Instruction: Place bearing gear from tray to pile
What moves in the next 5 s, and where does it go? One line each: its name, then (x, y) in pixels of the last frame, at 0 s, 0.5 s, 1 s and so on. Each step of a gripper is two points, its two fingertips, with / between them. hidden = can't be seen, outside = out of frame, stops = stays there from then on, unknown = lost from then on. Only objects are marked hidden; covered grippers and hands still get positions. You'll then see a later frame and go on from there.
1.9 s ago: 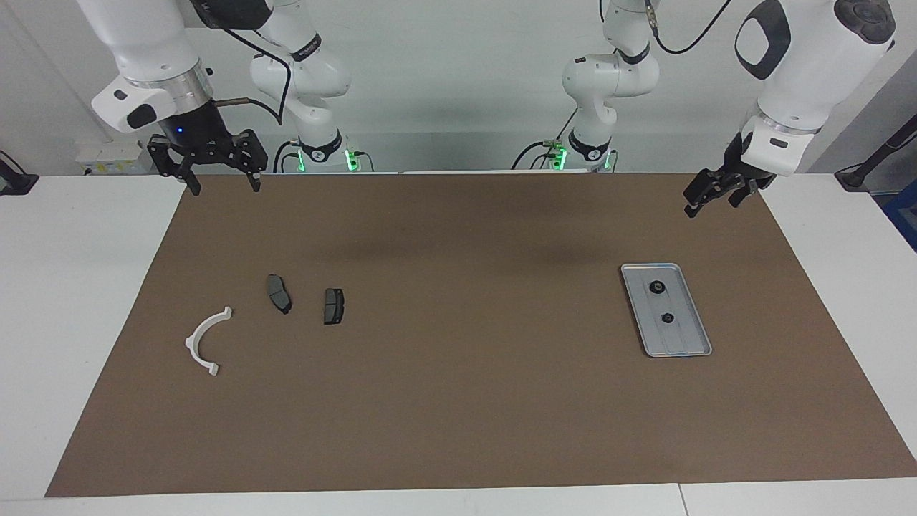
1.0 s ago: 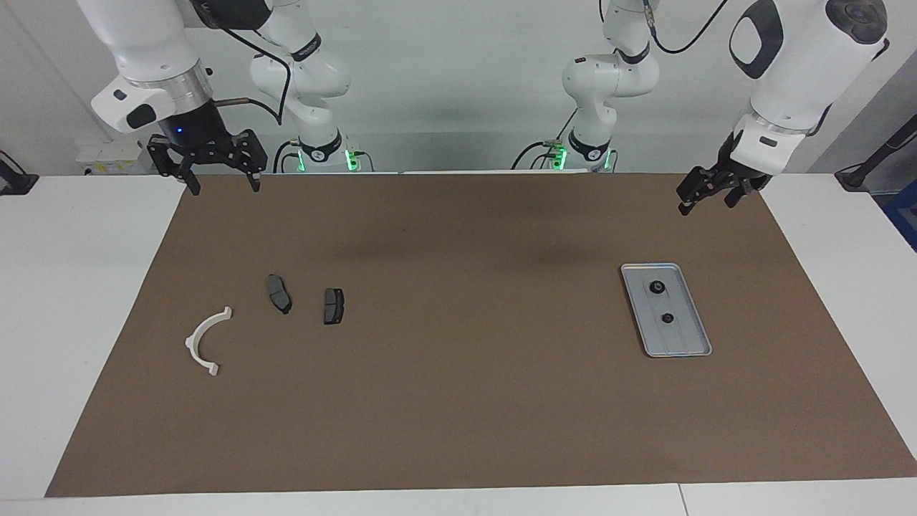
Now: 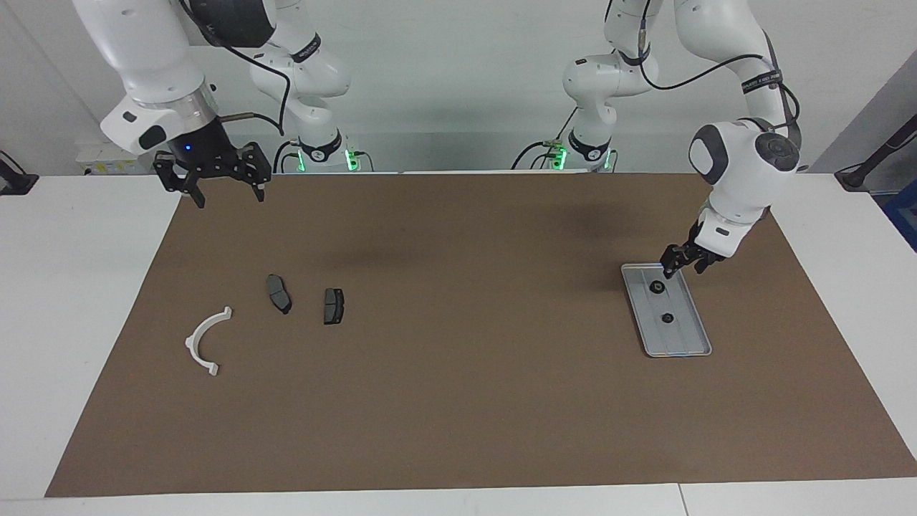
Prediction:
larger black bearing gear: (656, 287) (656, 287) (656, 287) (656, 287) (643, 293) (584, 306) (504, 310) stops
robot's left gripper: (669, 275)/(698, 270) (655, 288)/(679, 283) (650, 290)/(672, 286) (650, 291)/(668, 288) (652, 293)/(664, 289) (588, 312)/(598, 305) (497, 317)/(507, 309) (498, 317)/(508, 309) (494, 315)/(504, 308) (501, 321)/(525, 302) (601, 316)/(631, 296)
robot's right gripper: (203, 202)/(258, 197) (237, 236)/(292, 229) (234, 240)/(290, 234) (235, 243)/(291, 237) (239, 253)/(294, 246) (237, 258)/(291, 252) (245, 277)/(297, 271) (282, 294)/(333, 292) (308, 306)/(355, 310) (311, 307)/(358, 312) (375, 303)/(418, 314)

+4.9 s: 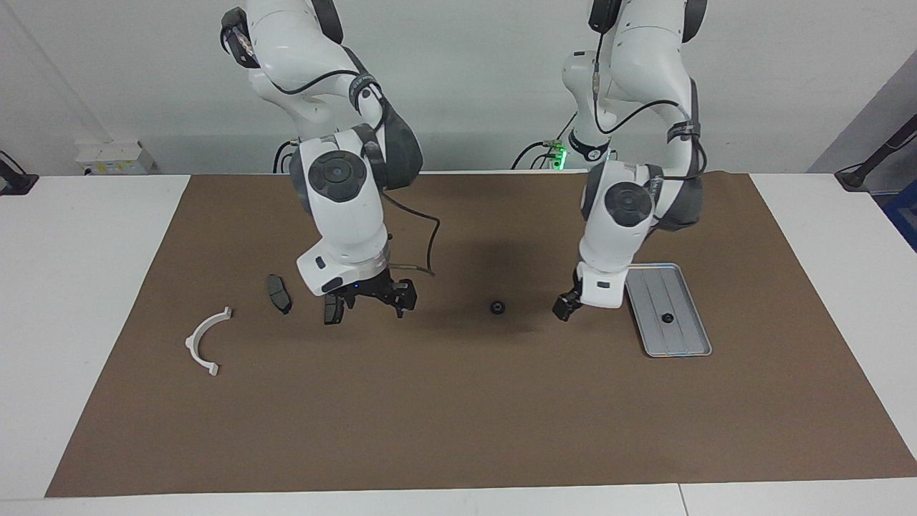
larger black bearing gear: (497, 307) (497, 307) (497, 307) (497, 307) (497, 307) (497, 307) (497, 307) (500, 307) (506, 308) (464, 338) (401, 363)
smaller black bearing gear: (668, 318) (668, 318) (668, 318) (668, 318) (665, 318) (663, 318) (668, 315) (679, 305) (676, 304) (659, 306) (577, 309)
robot's left gripper: (567, 318)/(596, 297) (660, 316)/(687, 304) (661, 321)/(682, 313) (661, 320)/(678, 314) (661, 321)/(678, 315) (663, 321)/(671, 318) (665, 318)/(673, 314) (680, 306)/(689, 302) (677, 306)/(684, 302) (661, 309)/(668, 304) (587, 316)/(594, 310)
robot's right gripper: (353, 305)/(398, 314) (418, 301)/(457, 318) (457, 298)/(493, 315) (476, 295)/(513, 307) (486, 303)/(523, 312) (485, 307)/(519, 316) (485, 309)/(519, 318) (490, 311)/(517, 318) (496, 313)/(512, 317) (462, 339)/(477, 341) (393, 370)/(409, 371)

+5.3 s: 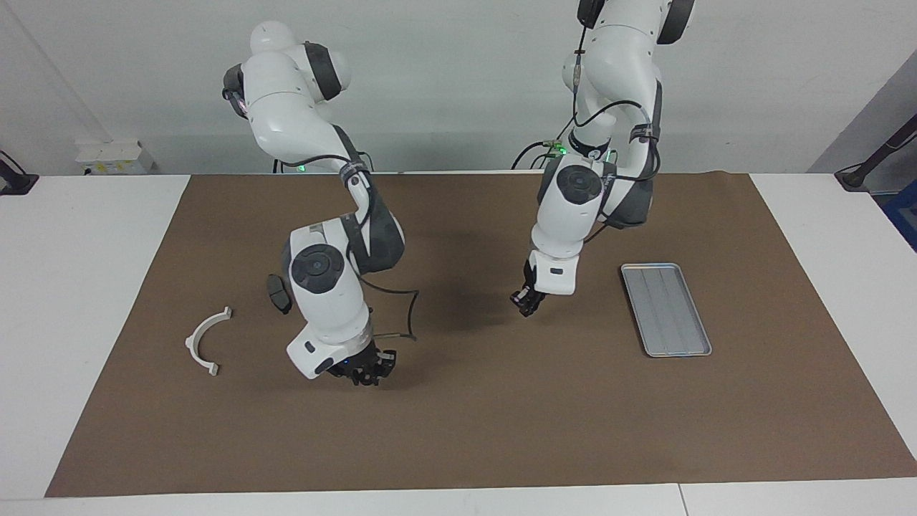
larger black bearing gear: (364, 377) (333, 373) (299, 376) stops
smaller black bearing gear: (524, 311) (511, 316) (504, 311) stops
robot's left gripper: (527, 315)/(534, 310) (513, 321)/(520, 316) (506, 316)/(513, 311) (506, 313)/(514, 308) (506, 313)/(513, 308) (504, 315)/(518, 305) (560, 307)/(586, 283) (675, 235)/(705, 216) (707, 210)/(741, 196) (701, 228)/(735, 214) (699, 228)/(733, 214)
robot's right gripper: (359, 382)/(376, 382) (327, 373)/(344, 374) (291, 377)/(307, 376) (284, 382)/(301, 381) (285, 384)/(302, 384) (274, 384)/(308, 383) (292, 362)/(335, 364) (383, 327)/(425, 337) (460, 306)/(499, 320) (486, 305)/(522, 319) (492, 307)/(528, 321)

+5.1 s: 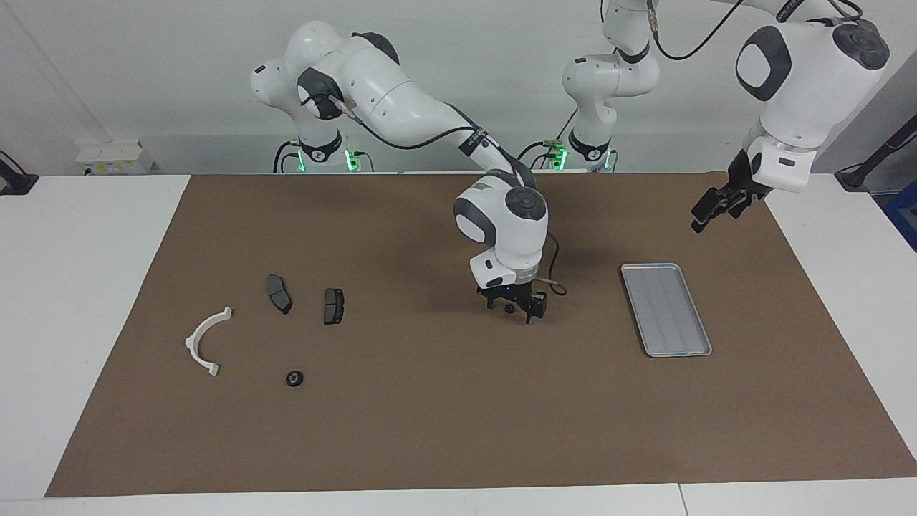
smaller black bearing gear: (509, 308) (509, 308) (510, 308) (516, 310) (483, 332) (396, 369) (304, 381) (257, 376) stops
robot's right gripper: (492, 307)/(527, 322) (494, 310)/(522, 322) (505, 310)/(523, 318) (512, 311)/(521, 315) (492, 327)/(502, 330) (388, 375)/(400, 377) (293, 385)/(305, 385) (252, 377)/(264, 376) (252, 376)/(263, 375) (254, 380)/(265, 378) (247, 381)/(273, 378)

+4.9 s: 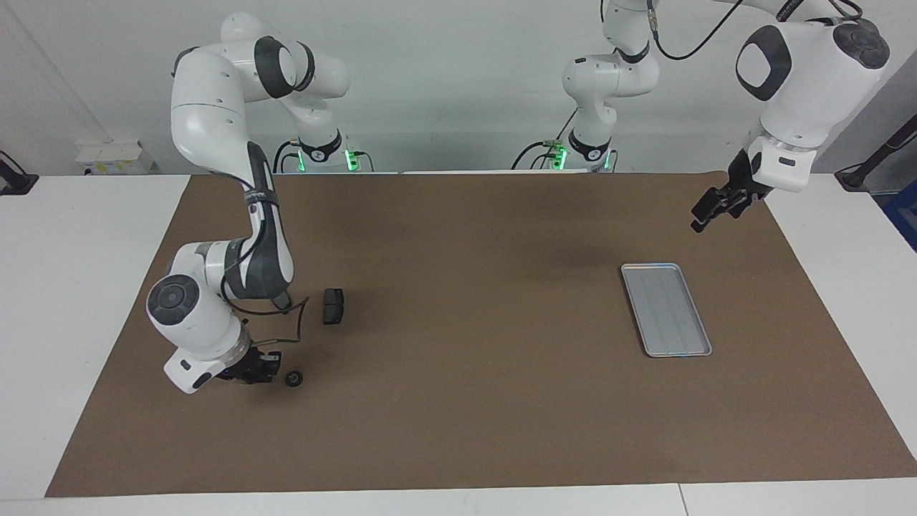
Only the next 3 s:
robot's right gripper: (252, 381)/(268, 379) (226, 355)/(274, 350) (195, 227)/(255, 221) (196, 195)/(254, 190) (204, 218)/(258, 214) (192, 185)/(248, 181) (199, 181)/(253, 178)

